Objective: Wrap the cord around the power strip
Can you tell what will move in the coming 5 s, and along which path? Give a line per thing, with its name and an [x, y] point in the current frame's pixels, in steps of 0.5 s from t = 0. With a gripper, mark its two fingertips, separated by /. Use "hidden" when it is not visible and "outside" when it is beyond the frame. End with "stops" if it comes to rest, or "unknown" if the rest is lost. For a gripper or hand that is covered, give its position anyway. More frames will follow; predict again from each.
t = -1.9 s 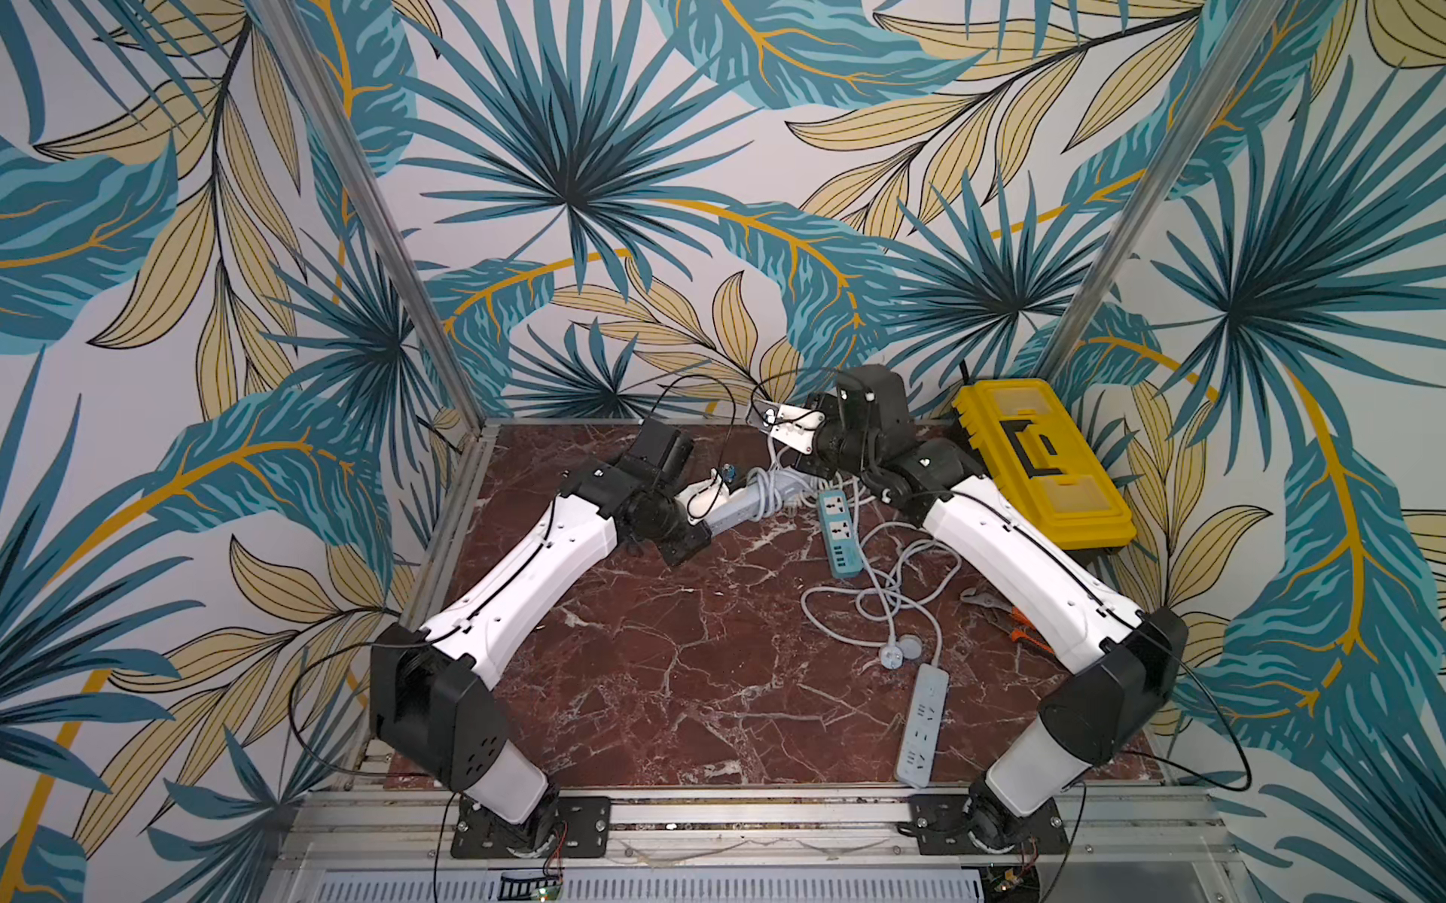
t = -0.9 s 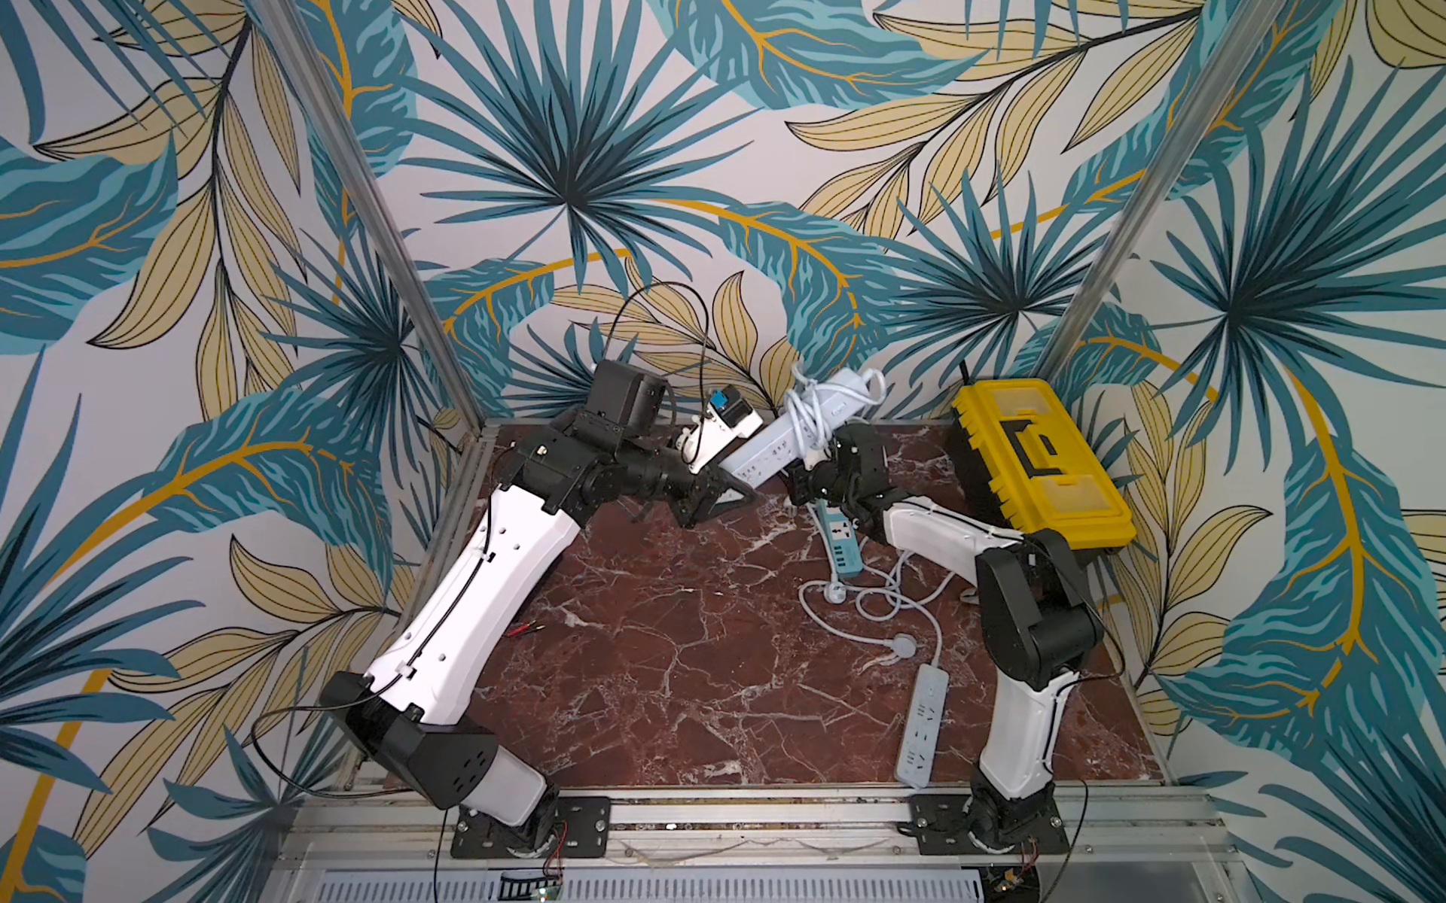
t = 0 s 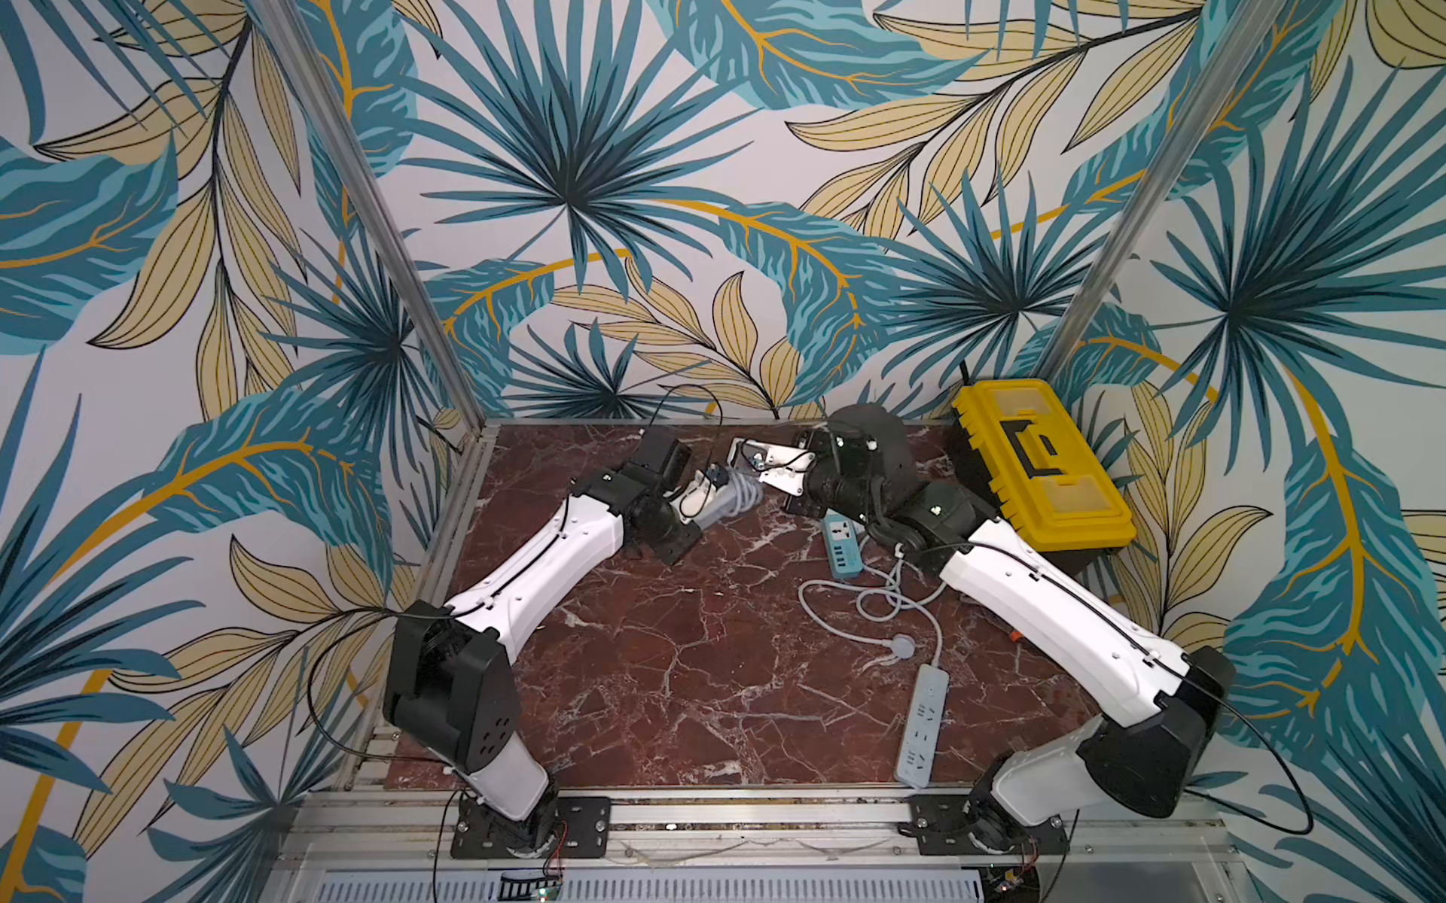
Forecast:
grey power strip with cord: [721, 499] [782, 560] [791, 503] [739, 444] [720, 458] [758, 534] [772, 529] [723, 544] [661, 567] [646, 572] [644, 573]
robot's left gripper: [677, 529]/[688, 541] [738, 587]/[742, 603] [753, 543]/[759, 558] [693, 458]/[707, 464] [680, 499]/[692, 509] [720, 571]/[726, 586] [736, 567]/[741, 580] [719, 567]/[729, 574] [648, 608]/[662, 608] [640, 617]/[654, 616] [641, 619]/[655, 617]
robot's right gripper: [767, 454]/[768, 452] [764, 440]/[770, 423] [754, 477]/[769, 463] [777, 485]/[778, 484] [776, 507]/[778, 505] [787, 459]/[788, 454] [775, 513]/[783, 497] [760, 514]/[771, 513] [736, 539]/[742, 542] [691, 546]/[725, 562] [642, 547]/[676, 564]

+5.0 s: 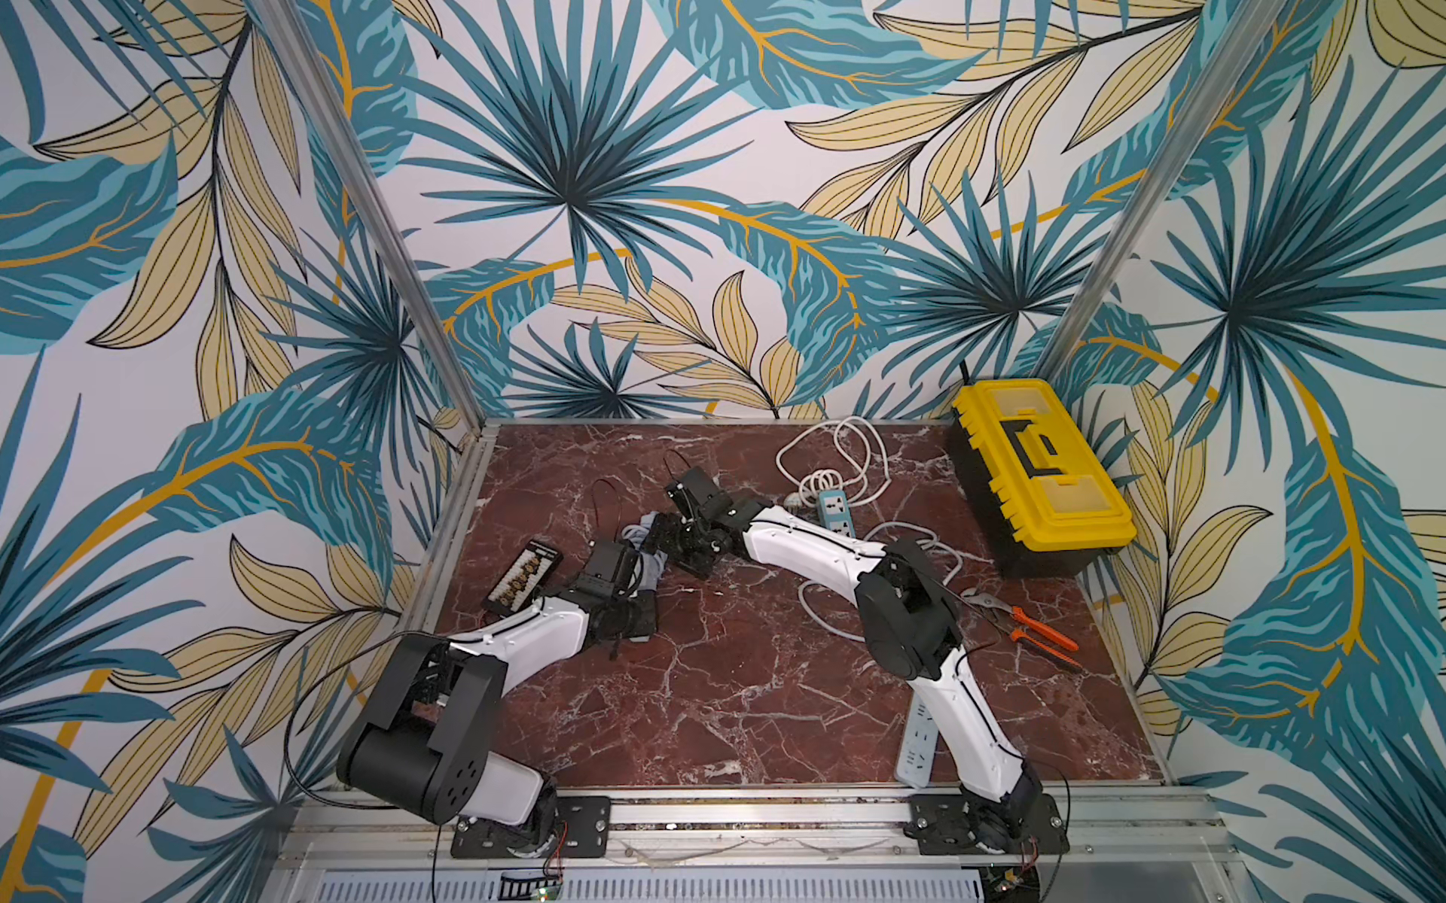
grey power strip with cord: [644, 573] [637, 576] [608, 589] [597, 595] [591, 598] stops
grey power strip with cord: [922, 725] [922, 725] [922, 725] [922, 725] [922, 725] [922, 725] [922, 725] [922, 725] [922, 725] [896, 673] [861, 615]
robot's left gripper: [641, 619]/[655, 617] [623, 622]/[655, 618] [580, 570]/[618, 569] [566, 547]/[632, 553] [579, 546]/[642, 556] [575, 536]/[640, 547] [602, 498]/[661, 513] [616, 487]/[675, 495] [637, 490]/[683, 495] [662, 507]/[700, 514] [747, 561]/[796, 581]
robot's right gripper: [642, 547]/[676, 564] [629, 547]/[655, 563] [609, 557]/[633, 572] [586, 567]/[622, 583] [587, 572]/[627, 584] [590, 551]/[633, 561] [779, 574]/[834, 579] [927, 640]/[978, 649] [918, 632]/[943, 636] [920, 616]/[924, 617] [892, 516]/[895, 518]

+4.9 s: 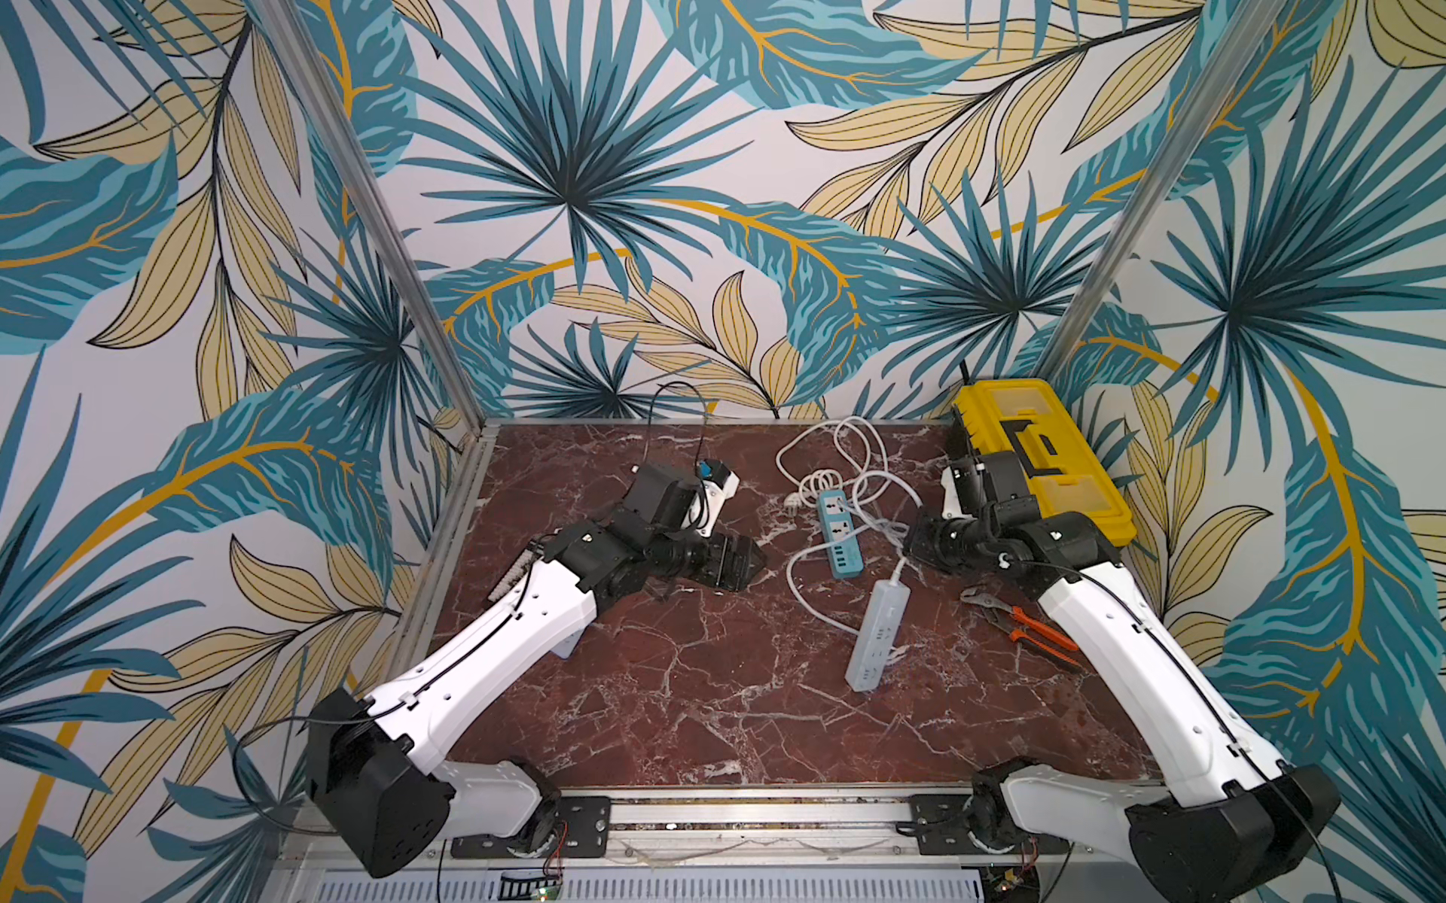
grey power strip with cord: [877, 634] [819, 562] [797, 530] [783, 491] [781, 458] [807, 435] [811, 444] [786, 446] [760, 447] [751, 466] [758, 495]
robot's left gripper: [718, 547]/[766, 561] [778, 568]/[820, 597] [759, 555]/[797, 582] [785, 554]/[796, 563] [773, 475]/[787, 486] [800, 481]/[813, 491] [801, 491]/[814, 501] [793, 503]/[806, 510] [745, 470]/[757, 474] [731, 506]/[739, 519] [730, 506]/[738, 521]
robot's right gripper: [906, 542]/[910, 544] [855, 479]/[858, 482] [845, 447]/[847, 450] [841, 427]/[843, 430] [898, 445]/[930, 474] [875, 483]/[910, 505] [861, 493]/[904, 504] [865, 405]/[885, 405] [800, 519]/[802, 518] [804, 570]/[805, 567] [807, 561]/[839, 526]

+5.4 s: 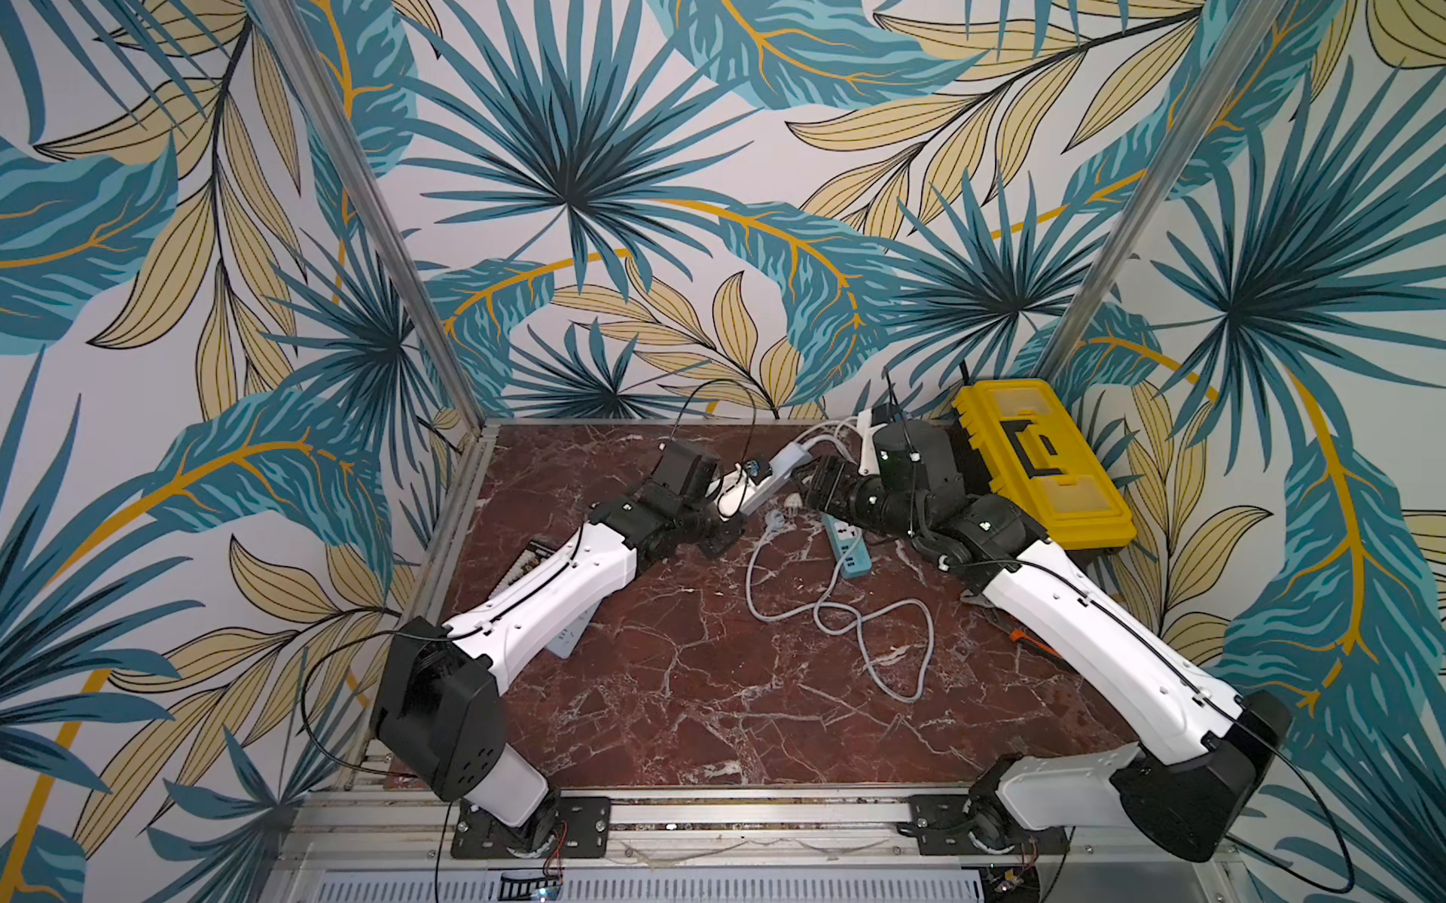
grey power strip with cord: [764, 485] [786, 501] [790, 512] [792, 509] [789, 483] [775, 449] [781, 438] [728, 404] [755, 481] [784, 542] [783, 520]
robot's left gripper: [735, 508]/[745, 521] [754, 516]/[764, 530] [747, 497]/[779, 530] [775, 533]/[792, 543] [788, 528]/[792, 532] [777, 491]/[785, 494] [786, 491]/[794, 494] [727, 425]/[737, 426] [722, 521]/[730, 534] [748, 553]/[751, 571] [760, 519]/[766, 537]
robot's right gripper: [793, 473]/[829, 489] [803, 463]/[817, 480] [802, 457]/[813, 464] [787, 451]/[793, 449] [793, 430]/[803, 424] [824, 495]/[864, 488] [794, 462]/[818, 456] [807, 490]/[810, 488] [814, 491]/[816, 488] [820, 460]/[822, 457] [816, 459]/[818, 457]

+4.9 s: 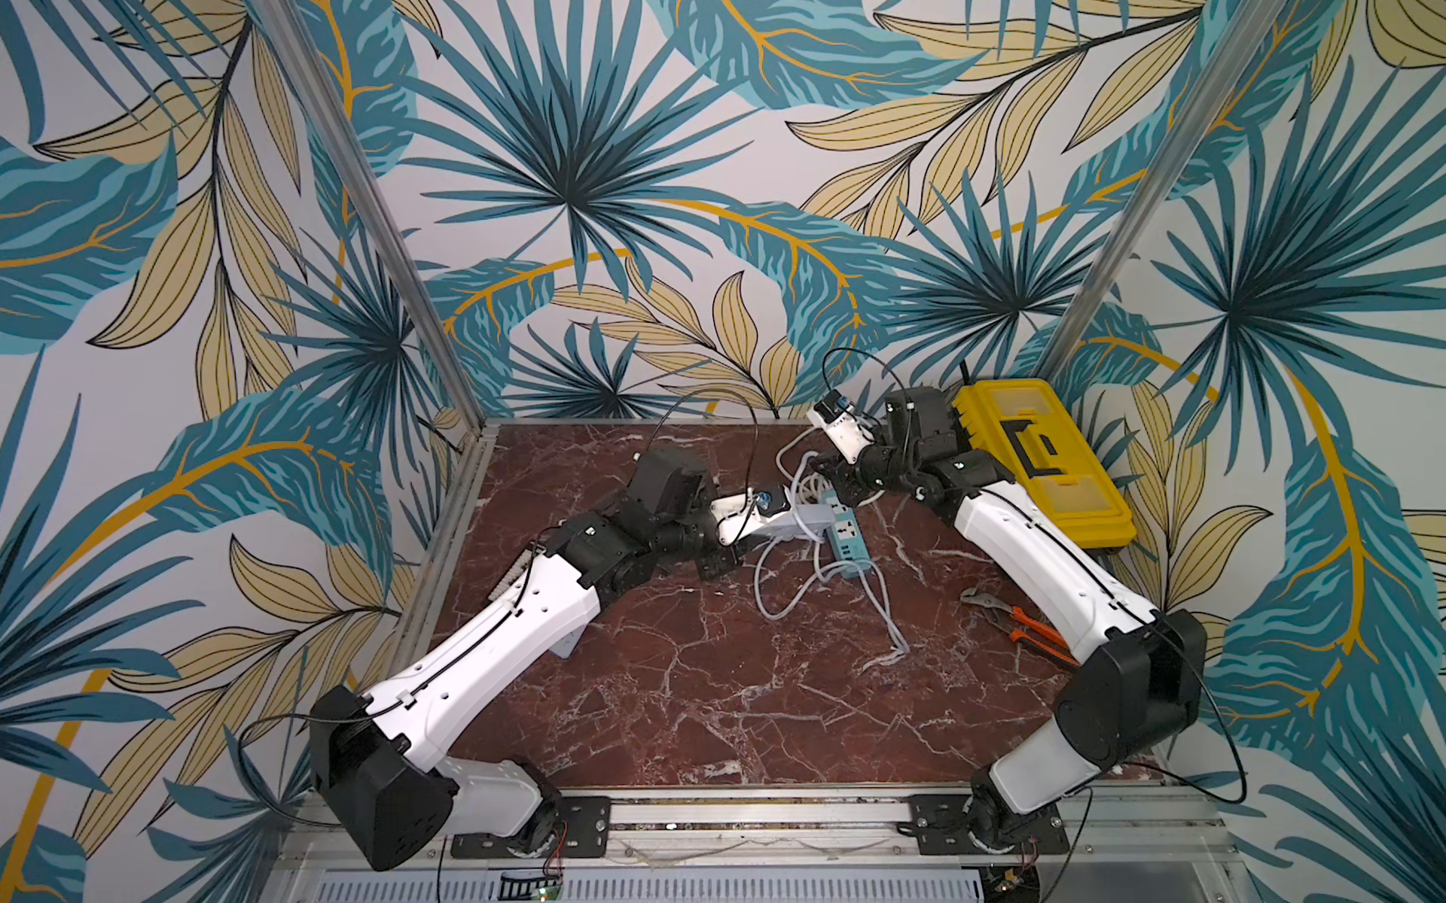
grey power strip with cord: [782, 524] [786, 508] [791, 496] [796, 496] [799, 505] [801, 505] [796, 501] [786, 465] [740, 417] [726, 420] [772, 505]
robot's left gripper: [760, 520]/[766, 539] [772, 509]/[780, 525] [763, 500]/[773, 511] [782, 512]/[792, 525] [777, 521]/[793, 538] [778, 526]/[792, 540] [779, 531]/[790, 539] [761, 501]/[773, 506] [739, 467]/[752, 471] [695, 443]/[709, 449] [745, 555]/[751, 569]
robot's right gripper: [812, 464]/[814, 462] [834, 448]/[848, 440] [853, 476]/[897, 488] [827, 460]/[840, 505] [827, 461]/[833, 486] [829, 452]/[841, 474] [809, 453]/[824, 474] [824, 512]/[869, 512] [800, 509]/[806, 508] [830, 517]/[832, 515] [836, 439]/[837, 437]

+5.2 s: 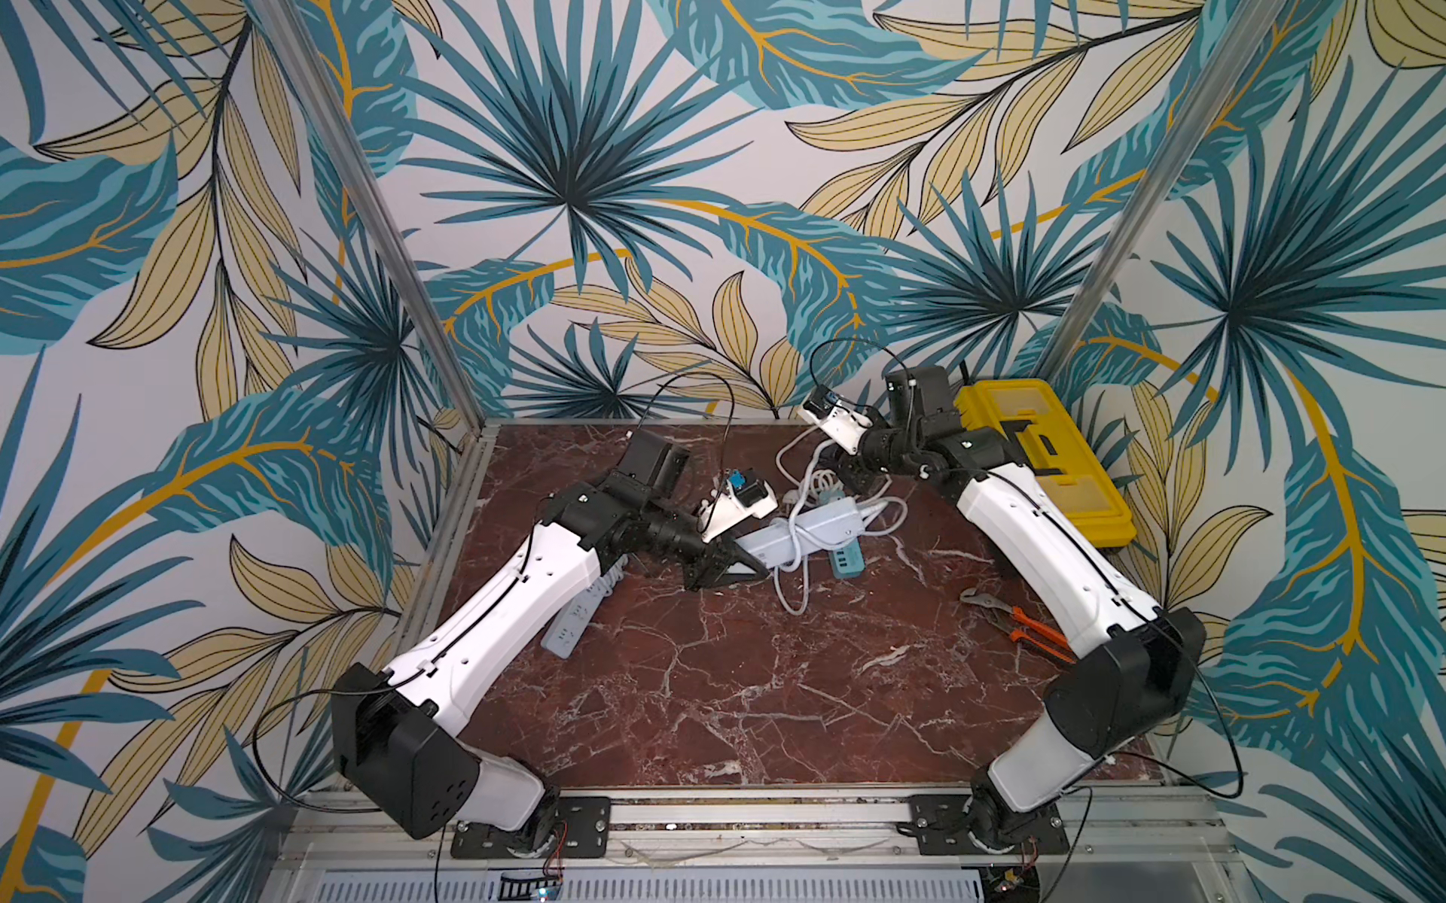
grey power strip with cord: [791, 540] [752, 447] [730, 396] [769, 502] [778, 539] [780, 534] [812, 533] [807, 468] [769, 416] [746, 451] [759, 490]
robot's left gripper: [763, 560]/[767, 575] [778, 501]/[785, 515] [698, 416]/[712, 422] [733, 534]/[741, 548] [728, 554]/[735, 569] [745, 559]/[753, 572] [776, 572]/[781, 585] [790, 506]/[796, 519] [727, 435]/[740, 438] [735, 448]/[748, 455] [760, 535]/[768, 544]
robot's right gripper: [814, 456]/[822, 443] [786, 458]/[808, 446] [802, 508]/[804, 506] [826, 470]/[828, 467] [839, 436]/[842, 432] [856, 413]/[861, 407] [794, 431]/[804, 417] [794, 440]/[820, 428] [796, 490]/[818, 482] [802, 516]/[821, 489] [798, 469]/[811, 438]

